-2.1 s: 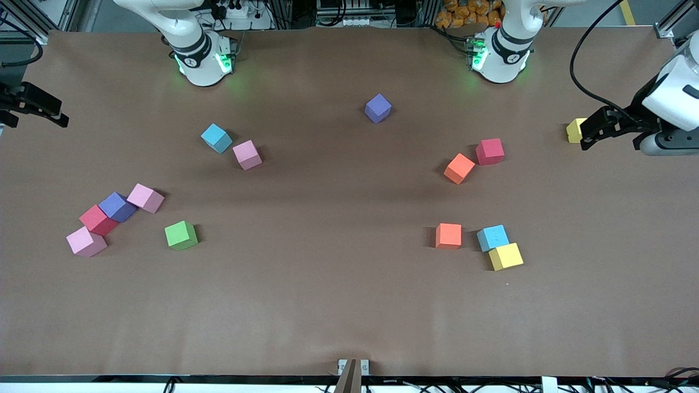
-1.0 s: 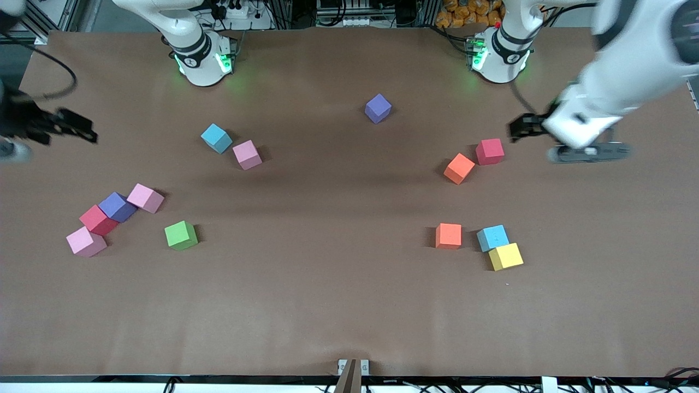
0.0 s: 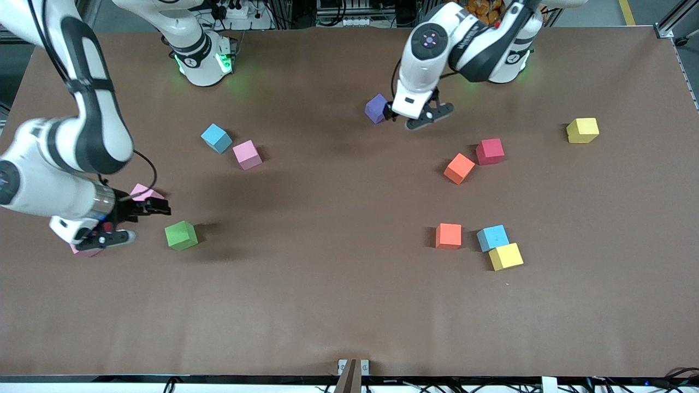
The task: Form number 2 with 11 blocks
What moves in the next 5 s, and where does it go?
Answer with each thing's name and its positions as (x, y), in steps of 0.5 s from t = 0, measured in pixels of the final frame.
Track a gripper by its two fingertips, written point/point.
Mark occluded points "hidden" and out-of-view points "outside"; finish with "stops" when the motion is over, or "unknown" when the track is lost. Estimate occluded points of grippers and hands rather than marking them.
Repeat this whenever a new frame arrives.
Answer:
green cube: (181, 235) (181, 235) (181, 235) (185, 236) (198, 237) (224, 230) (253, 217) (275, 205) (279, 195) (282, 185) (281, 180)
purple cube: (378, 108) (378, 108) (378, 108) (378, 109) (378, 110) (375, 110) (370, 110) (366, 111) (366, 115) stops
robot's left gripper: (394, 119)/(421, 107) (376, 109)/(399, 94) (371, 115)/(392, 100) (368, 113)/(388, 98) (369, 114)/(389, 99) (369, 115)/(387, 101) (368, 112)/(381, 105) (357, 108)/(372, 107) (358, 111)/(374, 111) stops
robot's right gripper: (137, 219)/(168, 212) (157, 236)/(184, 225) (169, 239)/(194, 228) (177, 238)/(194, 230) (187, 242)/(202, 232) (215, 237)/(230, 226) (258, 222)/(272, 210) (268, 213)/(281, 199) (275, 195)/(284, 179) (274, 195)/(278, 178) (274, 189)/(278, 172)

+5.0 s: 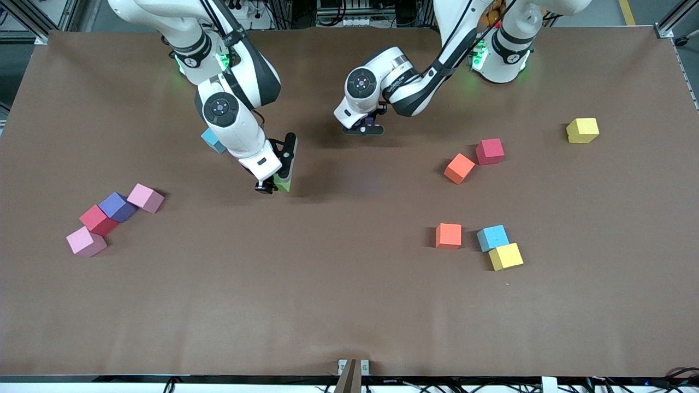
green cube: (281, 180) (281, 179) (281, 179) (281, 178) (286, 174) (300, 158) (313, 143) (328, 127) (335, 122) (339, 119) (340, 118)
robot's left gripper: (356, 113)/(371, 113) (353, 114)/(368, 114) (351, 114)/(367, 114) (344, 117)/(369, 116) (342, 116)/(368, 115) (354, 120)/(381, 118) (387, 149)/(416, 146) (418, 160)/(447, 166) (429, 163)/(456, 173) (444, 164)/(470, 176) (447, 161)/(472, 173)
robot's right gripper: (275, 189)/(278, 172) (274, 188)/(277, 171) (274, 188)/(277, 171) (274, 188)/(277, 171) (280, 181)/(284, 164) (290, 169)/(294, 152) (309, 151)/(311, 134) (324, 135)/(326, 119) (331, 129)/(333, 115) (335, 127)/(337, 113) (336, 127)/(338, 113)

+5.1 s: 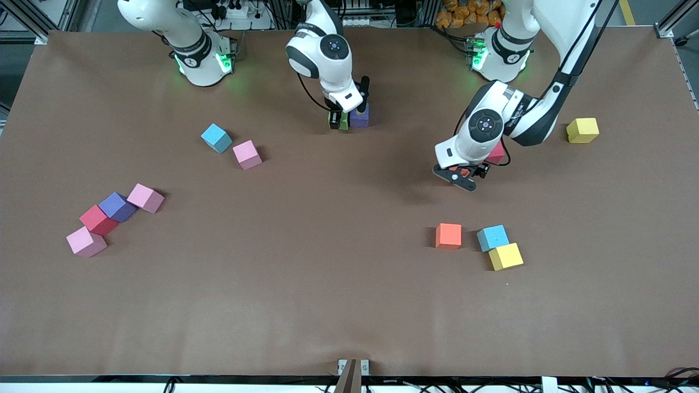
orange cube: (460, 168) (460, 168) (460, 168) (455, 164) (434, 155) (410, 142) (400, 131) (392, 122) (388, 119) (386, 116) (384, 113)
robot's left gripper: (447, 161)/(472, 173) (446, 161)/(470, 174) (449, 164)/(465, 173) (446, 165)/(461, 170) (420, 156)/(435, 153) (404, 144)/(417, 135) (398, 135)/(405, 122) (392, 130)/(396, 116) (389, 127)/(392, 113) (388, 125)/(389, 110) (385, 121)/(386, 106)
robot's right gripper: (336, 127)/(338, 113) (339, 121)/(341, 107) (340, 122)/(342, 107) (340, 125)/(344, 103) (336, 128)/(341, 104) (314, 139)/(324, 113) (254, 175)/(274, 150) (220, 171)/(243, 151) (217, 171)/(243, 156) (227, 168)/(251, 155) (235, 163)/(259, 151)

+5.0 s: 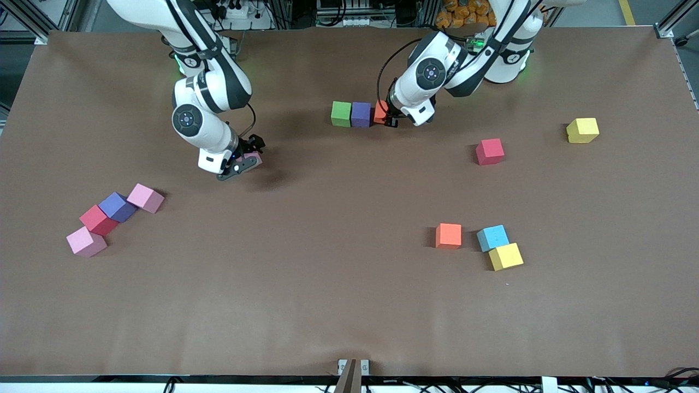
pink cube: (247, 154) (248, 155) (252, 159) (277, 166) (304, 173) (317, 174) (322, 173) (335, 175) (344, 173) (352, 170) (357, 165)
robot's right gripper: (236, 163)/(259, 151) (239, 162)/(260, 151) (244, 165)/(260, 157) (259, 180)/(276, 171) (295, 177)/(313, 171) (308, 177)/(327, 173) (312, 174)/(332, 173) (323, 171)/(343, 172) (334, 173)/(353, 173) (340, 171)/(359, 170) (346, 166)/(365, 166)

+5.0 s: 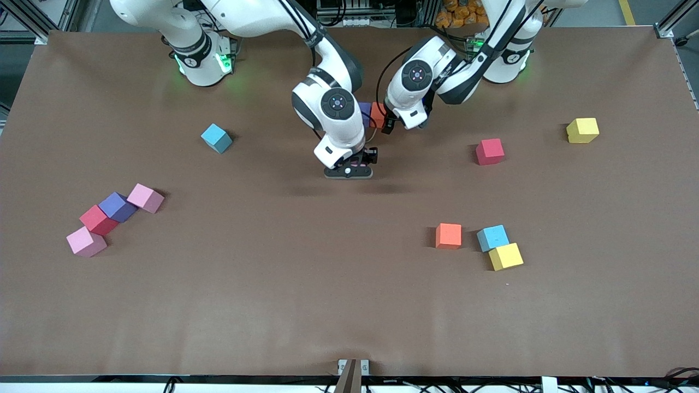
pink cube: (357, 165) (360, 164) (368, 155) (375, 145) (377, 141) (379, 137) (379, 135) stops
robot's left gripper: (385, 127)/(391, 102) (397, 135)/(410, 111) (424, 157)/(446, 139) (444, 180)/(471, 168) (443, 204)/(474, 199) (444, 219)/(475, 217) (442, 224)/(472, 222) (440, 229)/(470, 228) (440, 234)/(471, 234) stops
robot's right gripper: (346, 166)/(365, 166) (347, 167)/(366, 167) (357, 158)/(375, 158) (366, 145)/(384, 145) (366, 145)/(384, 146) (367, 142)/(385, 143) (369, 138)/(387, 138) (370, 135)/(388, 135) (365, 133)/(390, 134) (366, 137)/(393, 138) (349, 152)/(377, 152)

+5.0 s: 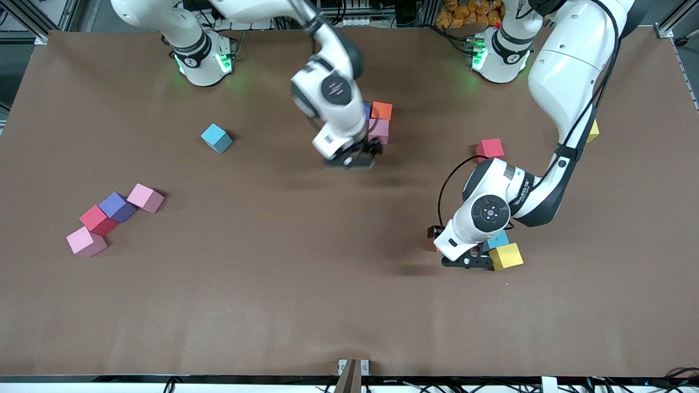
orange cube: (448, 236) (448, 237) (447, 238) (433, 233) hidden hidden hidden hidden (381, 156) stops
robot's left gripper: (437, 236)/(467, 237) (435, 241)/(465, 239) (438, 243)/(457, 241) (425, 238)/(442, 237) (392, 211)/(409, 210) (380, 185)/(397, 183) (370, 166)/(386, 164) (371, 162)/(387, 161) (371, 157)/(387, 156) stops
robot's right gripper: (343, 157)/(372, 157) (266, 193)/(297, 191) (238, 177)/(269, 169) (217, 160)/(246, 148) (198, 163)/(223, 149) (193, 156)/(215, 141) (198, 152)/(219, 135) (206, 148)/(225, 130) (205, 146)/(225, 128) (210, 144)/(222, 133) (209, 157)/(221, 146)

